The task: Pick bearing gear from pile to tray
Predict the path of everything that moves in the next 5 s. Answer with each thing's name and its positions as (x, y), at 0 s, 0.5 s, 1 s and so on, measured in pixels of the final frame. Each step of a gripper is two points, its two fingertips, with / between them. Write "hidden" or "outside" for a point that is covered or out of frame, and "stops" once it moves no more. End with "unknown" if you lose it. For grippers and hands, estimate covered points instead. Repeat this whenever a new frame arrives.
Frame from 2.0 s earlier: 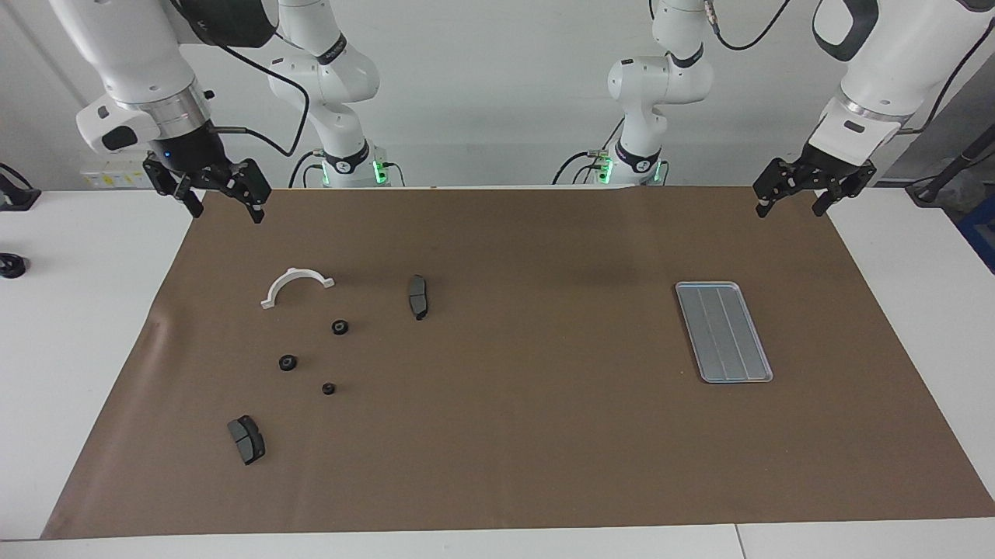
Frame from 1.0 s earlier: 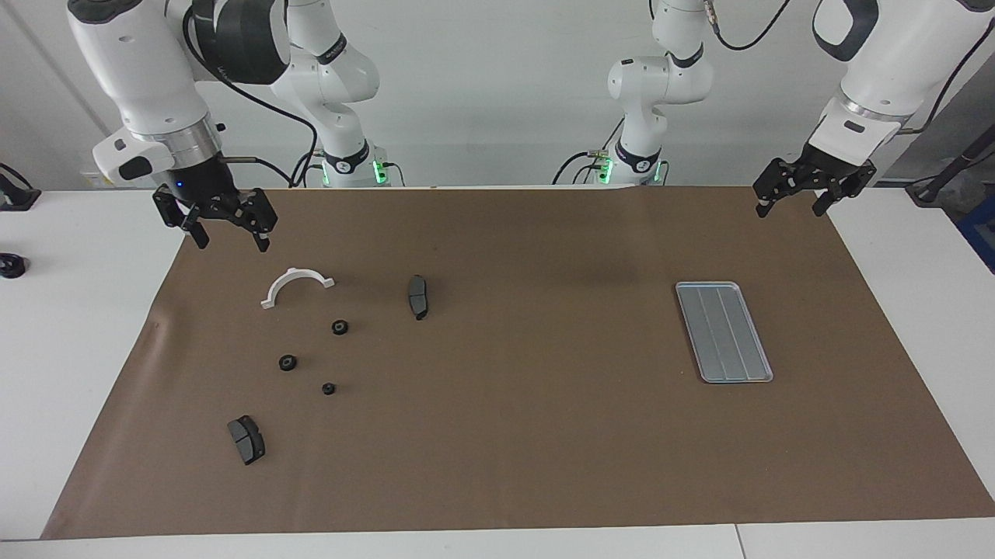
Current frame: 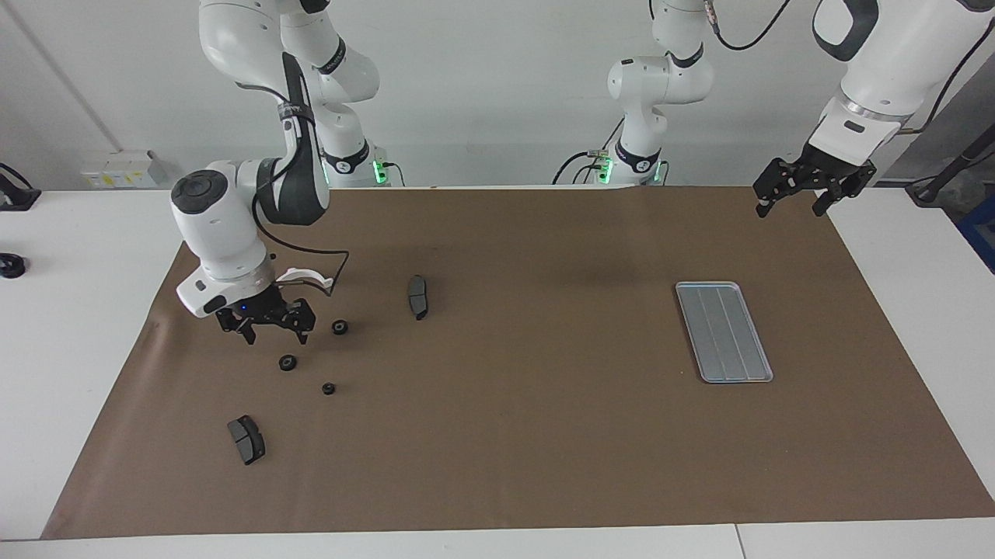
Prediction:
black bearing gear: (288, 362) (288, 362) (288, 362) (286, 364) (296, 363) (385, 348) (493, 332) (524, 338) stops
robot's left gripper: (765, 212)/(817, 210) (765, 212)/(817, 210) (767, 212)/(820, 210) (768, 212)/(820, 210) (768, 212)/(820, 210) (768, 212)/(821, 210) (768, 212)/(821, 210) (768, 212)/(820, 210) (773, 212)/(824, 209) (731, 236)/(784, 237) (661, 289)/(711, 290)
robot's right gripper: (253, 341)/(302, 341) (264, 347)/(308, 346) (272, 358)/(301, 358) (277, 362)/(295, 361) (278, 361)/(295, 361) (368, 342)/(385, 344) (484, 330)/(499, 333) (518, 335)/(534, 338) (479, 340)/(521, 348) (364, 346)/(412, 351) (299, 353)/(350, 357)

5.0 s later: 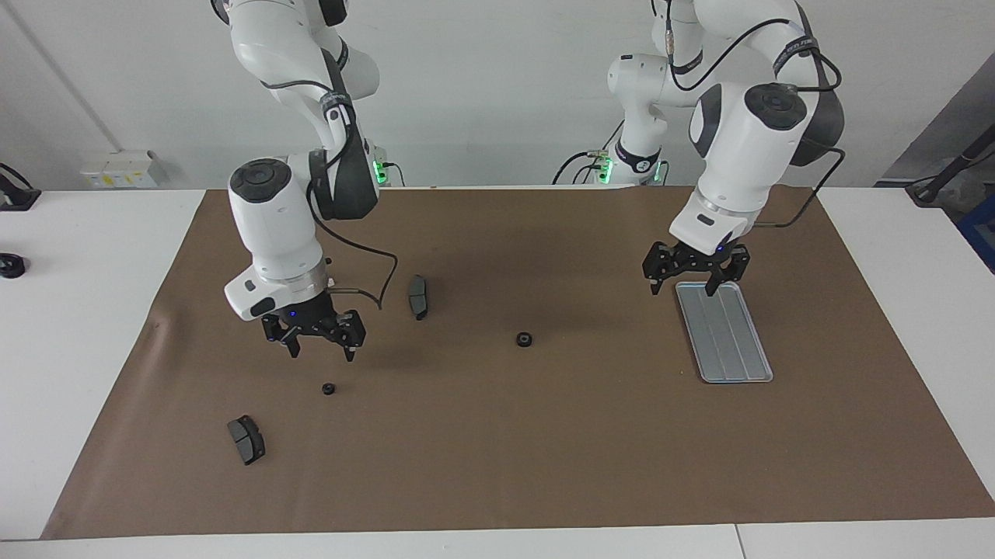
black bearing gear: hidden (339, 326) (339, 326) (339, 326) (339, 326) (339, 326) (339, 326) (339, 326) (339, 326) (339, 329) (361, 321)
robot's left gripper: (659, 290)/(710, 291) (616, 326)/(663, 326) (568, 342)/(613, 345) (543, 356)/(588, 361) (538, 363)/(579, 368) (541, 367)/(569, 371) (538, 366)/(566, 370) (534, 367)/(562, 370) (531, 365)/(558, 369) (513, 351)/(539, 354) (499, 335)/(526, 338)
robot's right gripper: (299, 354)/(349, 357) (276, 353)/(327, 355) (287, 349)/(334, 348) (315, 333)/(359, 330) (318, 335)/(356, 333) (321, 334)/(352, 332) (322, 332)/(353, 330) (324, 329)/(352, 327) (332, 329)/(348, 328) (332, 330)/(348, 329) (360, 320)/(376, 322)

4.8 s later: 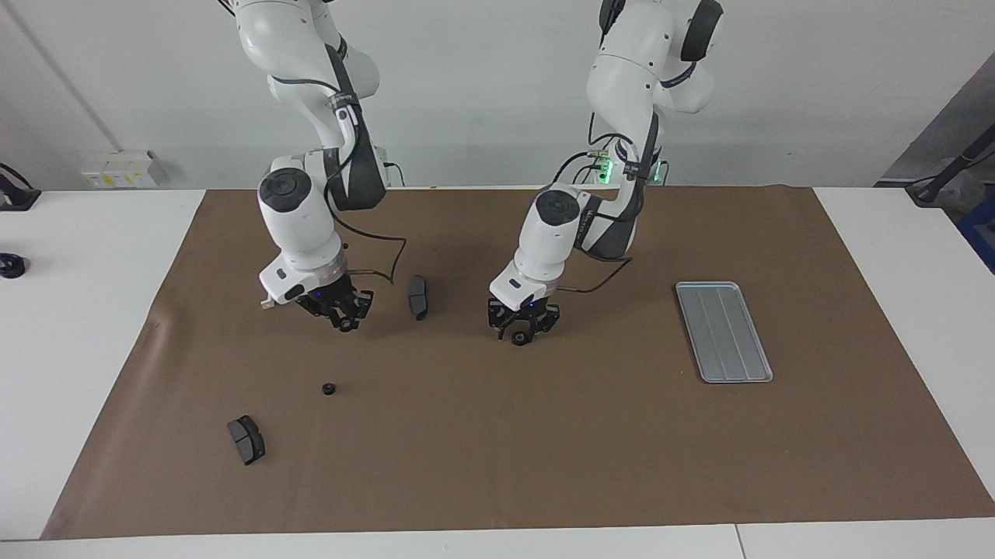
black bearing gear: (519, 339) (518, 337) (529, 332) (615, 320) (698, 309) (730, 304) stops
black bearing gear: (345, 325) (384, 317) (381, 318) (384, 320) (437, 318) (508, 332) (534, 344) stops
robot's left gripper: (501, 338)/(528, 341) (508, 336)/(525, 337) (522, 331)/(537, 332) (601, 318)/(616, 316) (705, 306)/(720, 305) (731, 300)/(745, 298) (727, 301)/(741, 300) (723, 301)/(737, 300) (716, 302)/(747, 299) (717, 301)/(759, 301) (645, 316)/(691, 318)
robot's right gripper: (337, 325)/(354, 326) (378, 317)/(394, 319) (375, 318)/(391, 320) (375, 318)/(391, 321) (426, 319)/(443, 318) (511, 333)/(527, 331) (527, 344)/(544, 341) (507, 347)/(551, 340) (409, 367)/(458, 368) (317, 388)/(365, 386) (300, 387)/(346, 383)

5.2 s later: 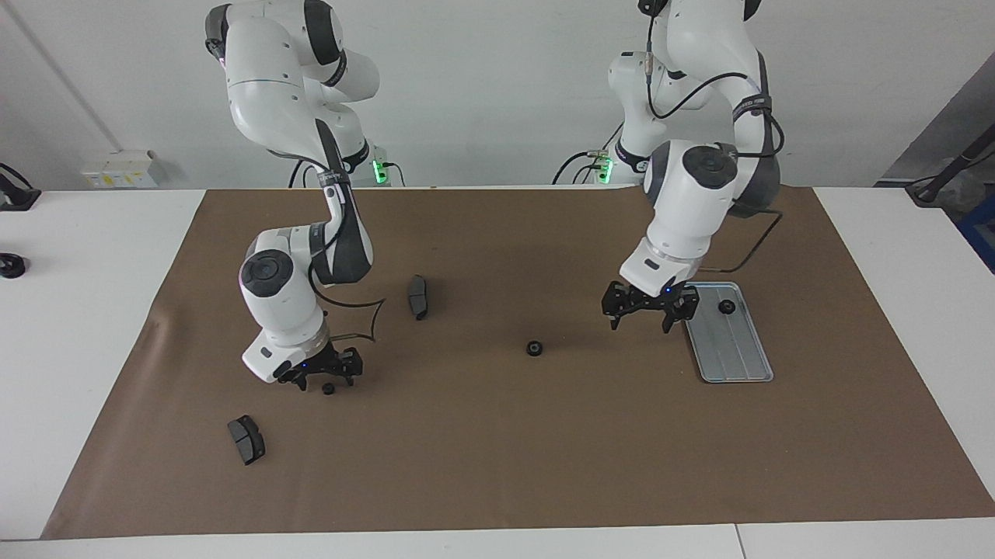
black bearing gear: (533, 348) (533, 348) (533, 348) (533, 348) (533, 348) (535, 346) (564, 346) (655, 346) (715, 348) (743, 348) (749, 352)
small black bearing gear: (328, 388) (328, 388) (328, 388) (330, 390) (345, 382) (387, 370) (419, 360) (494, 348) (525, 347) stops
robot's left gripper: (613, 328)/(661, 331) (554, 355)/(599, 357) (525, 356)/(569, 360) (514, 352)/(556, 358) (511, 350)/(551, 355) (526, 347)/(542, 349) (557, 349)/(573, 349) (639, 347)/(655, 346) (733, 347)/(749, 346) (743, 351)/(759, 349) (740, 350)/(765, 347)
robot's right gripper: (305, 387)/(349, 383) (317, 388)/(341, 385) (320, 386)/(340, 384) (325, 386)/(336, 385) (342, 378)/(353, 378) (384, 365)/(395, 366) (417, 356)/(427, 358) (506, 341)/(516, 342) (517, 347)/(536, 349) (454, 362)/(498, 367) (321, 344)/(372, 350)

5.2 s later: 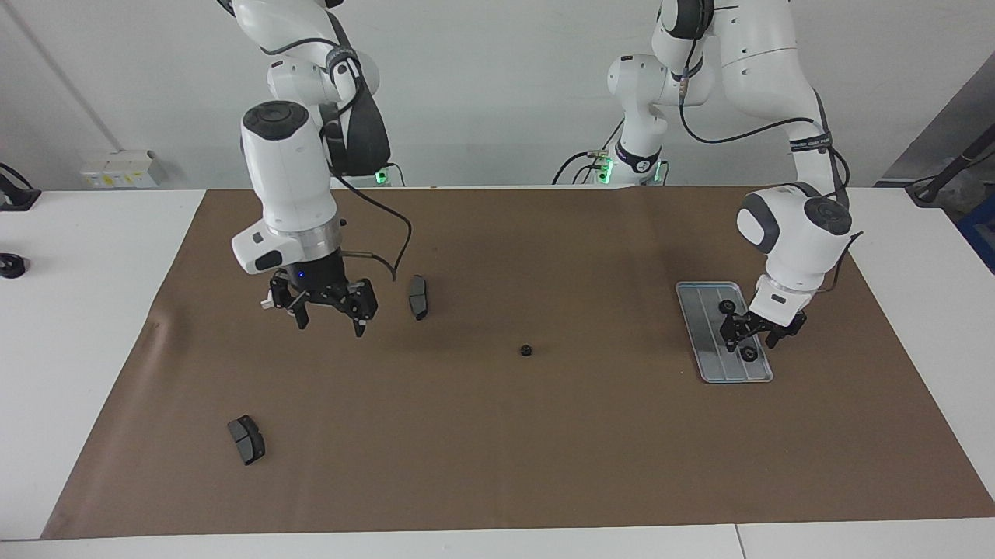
robot's left gripper: (733, 349)/(768, 345) (714, 348)/(758, 347) (678, 344)/(724, 345) (629, 339)/(674, 339) (580, 338)/(627, 339) (539, 351)/(585, 351) (531, 359)/(574, 359) (514, 355)/(555, 357) (513, 353)/(545, 355) stops
robot's right gripper: (306, 326)/(358, 333) (231, 251)/(288, 260) (193, 234)/(250, 239) (209, 231)/(265, 234) (213, 225)/(269, 228) (212, 213)/(268, 216) stops

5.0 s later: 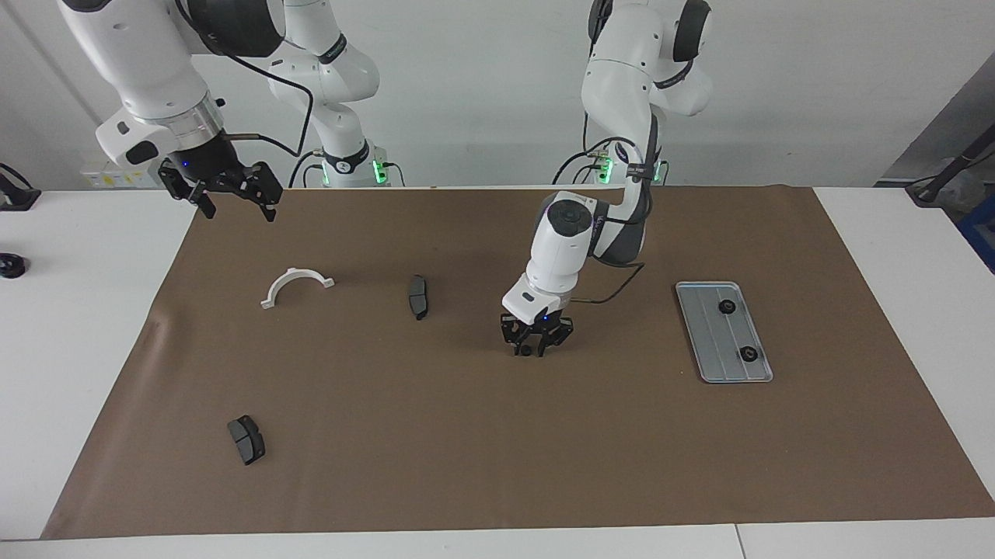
small black bearing gear: (525, 351) (526, 351) (529, 351) (532, 348) (590, 343) (667, 328) (716, 317) (716, 316) (709, 318) stops
robot's left gripper: (516, 353)/(539, 354) (519, 354)/(535, 355) (522, 354)/(535, 355) (526, 351)/(537, 352) (588, 345)/(599, 344) (673, 333)/(683, 331) (720, 317)/(730, 315) (713, 319)/(723, 318) (706, 322)/(717, 319) (704, 320)/(742, 313) (722, 291)/(764, 285)
robot's right gripper: (213, 214)/(269, 217) (213, 214)/(269, 217) (213, 214)/(269, 217) (213, 214)/(269, 217) (213, 214)/(269, 217) (213, 214)/(269, 217) (213, 214)/(269, 217) (214, 210)/(270, 213) (215, 207)/(270, 209) (207, 193)/(264, 195) (207, 191)/(264, 194)

